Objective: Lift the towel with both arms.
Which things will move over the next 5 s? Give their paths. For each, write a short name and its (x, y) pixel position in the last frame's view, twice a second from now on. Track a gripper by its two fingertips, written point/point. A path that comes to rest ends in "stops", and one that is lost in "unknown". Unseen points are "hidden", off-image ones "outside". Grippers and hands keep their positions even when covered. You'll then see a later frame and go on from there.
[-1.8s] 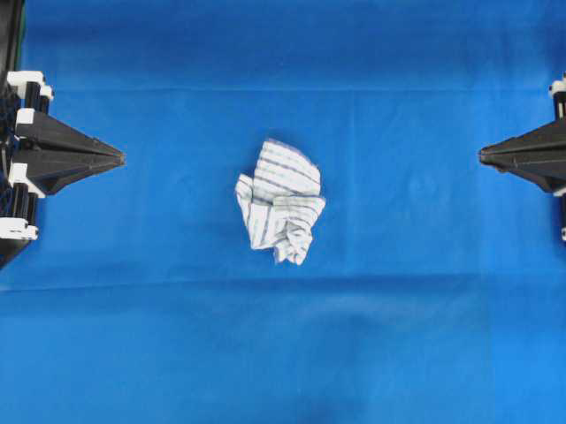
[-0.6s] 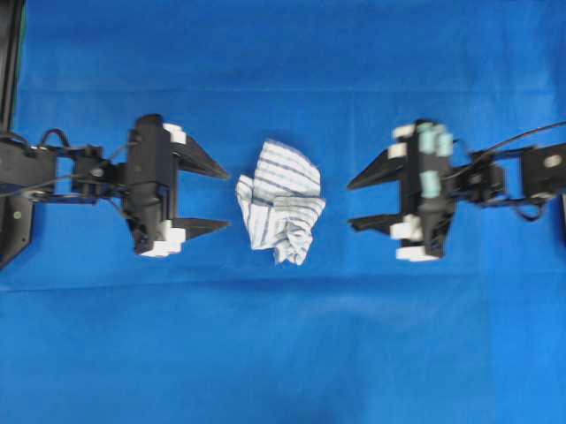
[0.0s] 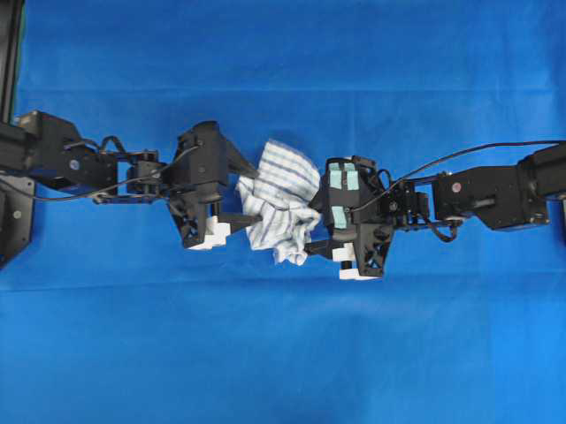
white towel with blue stripes: (280, 201) (278, 205) (275, 172) (287, 131) (293, 99) (294, 93) (293, 141) (293, 175) stops
robot's left gripper: (261, 170)/(263, 224) (258, 194)/(258, 200) (254, 171)/(255, 178) (242, 118)/(243, 126) (219, 60)/(220, 70) (221, 60)/(222, 70) (216, 20)/(226, 107) (245, 91)/(251, 165) (258, 144)/(263, 202) (259, 158)/(265, 211) (260, 183)/(261, 189)
robot's right gripper: (306, 255)/(304, 205) (304, 238)/(303, 220) (315, 199)/(315, 179) (345, 142)/(347, 117) (376, 105)/(379, 76) (376, 104)/(379, 75) (370, 125)/(379, 43) (356, 165)/(363, 94) (333, 218)/(339, 162) (324, 238)/(330, 187) (324, 218)/(326, 201)

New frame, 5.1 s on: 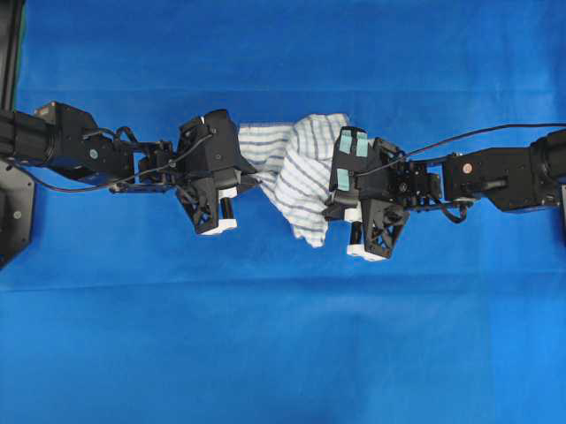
white towel with blue stripes: (296, 172) (299, 170) (290, 148) (271, 100) (265, 78) (306, 103) (347, 127) (378, 147) stops
robot's left gripper: (259, 184)/(259, 190) (259, 169)/(260, 175) (243, 139)/(244, 146) (200, 70)/(201, 79) (183, 43)/(185, 53) (179, 25)/(183, 54) outside/(176, 80) (244, 62)/(253, 138) (287, 119)/(295, 179) (301, 139)/(309, 193) (309, 145)/(316, 191)
robot's right gripper: (324, 218)/(326, 200) (326, 204)/(329, 185) (355, 148)/(359, 125) (365, 100)/(370, 72) (369, 70)/(375, 40) (372, 67)/(379, 35) (373, 83)/outside (385, 145)/(402, 80) (391, 193)/(404, 140) (386, 213)/(398, 165) (386, 209)/(395, 172)

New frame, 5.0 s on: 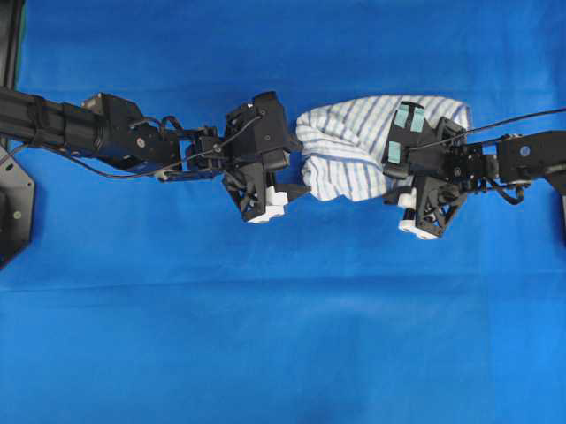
white towel with blue stripes: (378, 147) (378, 145) (354, 143) (329, 119) (297, 79) (289, 58) (284, 54) (261, 142) (252, 178) stops
robot's left gripper: (309, 144)/(316, 191) (315, 164)/(316, 169) (301, 146)/(302, 152) (272, 101)/(273, 107) (220, 45)/(221, 53) outside/(183, 6) (189, 8)/(190, 20) outside/(200, 79) (204, 62)/(210, 143) (188, 142)/(188, 205) (193, 171)/(192, 227)
robot's right gripper: (386, 209)/(395, 171) (389, 199)/(393, 183) (378, 176)/(383, 158) (384, 116)/(391, 95) (380, 44)/(388, 17) outside (384, 9)/outside (375, 27)/outside (356, 111)/(377, 38) (336, 169)/(350, 111) (324, 203)/(333, 152)

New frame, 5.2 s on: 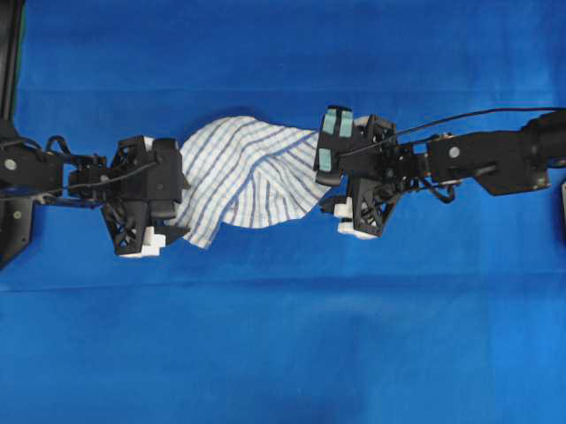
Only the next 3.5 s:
white towel with blue stripes: (252, 178) (251, 178) (249, 180) (248, 170) (247, 111) (262, 70) (267, 87) (268, 157)
robot's left gripper: (194, 182)/(192, 236) (197, 199)/(196, 222) (195, 204)/(195, 211) (194, 171)/(193, 179) (159, 86)/(159, 95) (109, 20)/(111, 31) (118, 9)/(122, 40) outside/(125, 76)
robot's right gripper: (321, 211)/(330, 161) (318, 204)/(322, 174) (318, 191)/(321, 174) (322, 147)/(326, 128) (353, 67)/(360, 41) (394, 18)/outside (394, 27)/outside (388, 47)/outside

